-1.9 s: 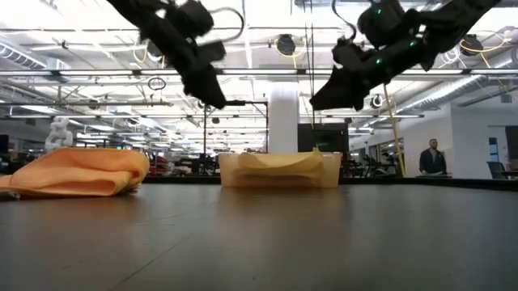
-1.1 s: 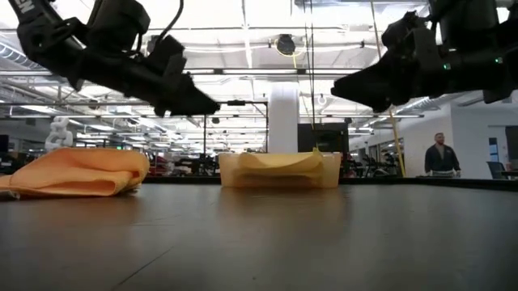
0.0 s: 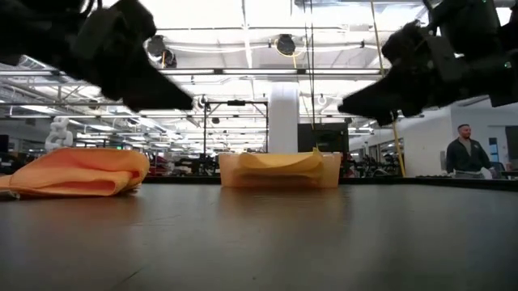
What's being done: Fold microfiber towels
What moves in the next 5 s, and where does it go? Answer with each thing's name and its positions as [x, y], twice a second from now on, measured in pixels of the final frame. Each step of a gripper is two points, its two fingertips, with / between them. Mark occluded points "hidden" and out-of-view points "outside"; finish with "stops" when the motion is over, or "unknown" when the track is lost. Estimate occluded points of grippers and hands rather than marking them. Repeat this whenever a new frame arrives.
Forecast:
orange microfiber towel: [78, 174] [78, 174] [78, 174] [78, 174] [78, 175] [78, 175] [78, 175] [79, 173] [85, 164] [92, 144] [100, 125]
left gripper: [191, 108]/[193, 101] [153, 142]/[157, 138] [109, 155]/[113, 150] [66, 167]/[70, 162] [22, 179]/[26, 174] [57, 141]/[62, 137] [54, 150]/[60, 146] [38, 174]/[44, 171] [40, 175]/[46, 171] outside outside
right gripper: [338, 110]/[343, 100] [349, 125]/[346, 120] [349, 126]/[346, 120] [348, 126]/[346, 120] [348, 126]/[346, 120] [346, 123]/[344, 118] [346, 122]/[344, 116] [346, 122]/[344, 116] [325, 115]/[322, 108] [272, 99]/[270, 89] [219, 83]/[218, 69]

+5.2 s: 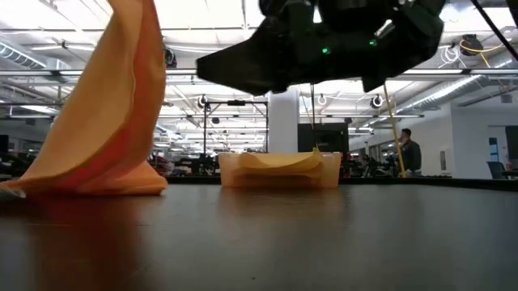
orange microfiber towel: [103, 117] [106, 110] [108, 103] [102, 109] [98, 117] [104, 116] [112, 115] [145, 112] [223, 104] [301, 96] [288, 101]
right gripper: [198, 77]/[197, 61] [198, 79]/[197, 63] [198, 80]/[197, 64] [187, 42]/[195, 24] [181, 48]/[194, 27] [200, 91]/[198, 59] [218, 102]/[217, 70] [220, 116]/[219, 103] outside outside outside

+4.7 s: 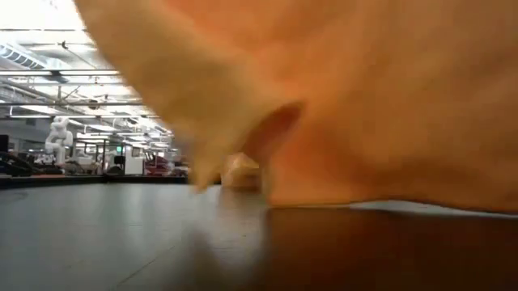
orange microfiber towel: [332, 93] [259, 106] [251, 121] [259, 135] [267, 149] [335, 167] [376, 175] stops
left gripper: outside outside outside outside [126, 82]/[130, 81] [122, 92]/[126, 90] [183, 89]/[187, 86] [245, 113]/[249, 108] [276, 156]/[281, 152] [293, 179]/[297, 175] [296, 184]/[301, 180]
right gripper: outside outside outside outside [380, 98]/[376, 95] [417, 113]/[413, 109] [425, 115]/[420, 112] [415, 110]/[410, 107] [411, 108]/[406, 104] stops

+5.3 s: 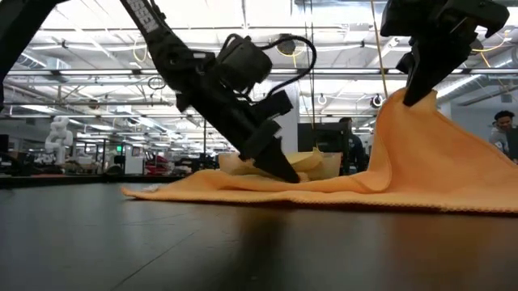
orange microfiber towel: [374, 173] [350, 163] [341, 167] [332, 170] [324, 179] [308, 188] [292, 185] [263, 180] [272, 185] [277, 186] [277, 186]
left gripper: [295, 183]/[299, 179] [268, 113]/[273, 108] [222, 116]/[227, 112] [176, 119]/[181, 115] [142, 150]/[147, 146] [114, 153]/[120, 148] [94, 135]/[100, 130] [54, 122]/[62, 116] [96, 118]/[102, 113] [122, 122]/[128, 117] [122, 122]/[128, 117]
right gripper: [409, 106]/[403, 102] [414, 106]/[408, 103] [451, 120]/[444, 116] [488, 134]/[479, 129] [511, 160]/[504, 154] [516, 172]/[508, 169] [516, 173]/[488, 175] [516, 176]/[474, 179] [516, 173]/[479, 177] [516, 150]/[490, 152] [516, 163]/[516, 162]

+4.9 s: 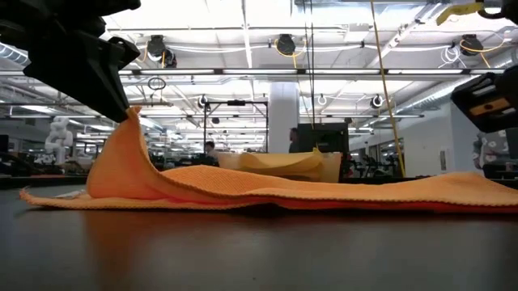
orange microfiber towel: [277, 186] [277, 186] [277, 186] [312, 168] [310, 167] [308, 167] [308, 167] [308, 167] [308, 167] [302, 164] [296, 161]
left gripper: [122, 122]/[128, 117] [122, 122]/[128, 117] [123, 121]/[129, 116] [138, 56]/[142, 51] outside outside [39, 107]/[96, 102] [24, 132]/[81, 125] [27, 157]/[75, 149] [59, 145]/[92, 138] [96, 123]/[115, 118]
right gripper: [516, 158]/[516, 158] [516, 186]/[516, 182] [516, 178]/[516, 174] [516, 57]/[516, 54] [511, 54]/[507, 52] [505, 52]/[496, 49] [505, 55]/[495, 52] [505, 56]/[495, 53] [505, 56]/[495, 53] [486, 60]/[477, 56] [462, 65]/[454, 60]

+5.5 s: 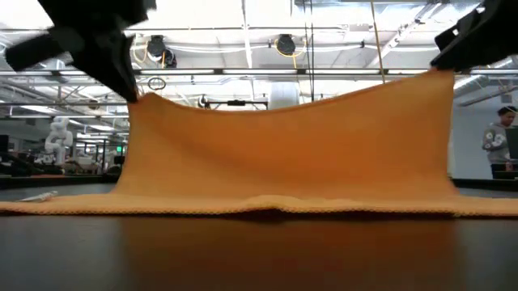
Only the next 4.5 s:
orange microfiber towel: [290, 158] [286, 167] [282, 176] [279, 183] [269, 184] [271, 197] stops
left gripper: [133, 102]/[138, 98] [108, 116]/[114, 111] [83, 130]/[90, 124] [59, 140]/[67, 133] [35, 128]/[44, 121] [0, 129]/[12, 126] [71, 119]/[96, 114] [148, 116]/[163, 112] [127, 179]/[140, 175] [117, 196]/[132, 192]
right gripper: [439, 70]/[431, 65] [458, 90]/[449, 85] [478, 111]/[468, 106] [502, 125]/[490, 121] [516, 129]/[507, 124] [516, 145]/[516, 141] [496, 145]/[495, 144] [442, 184]/[438, 182] [428, 192]/[423, 189] [431, 188]/[427, 185]

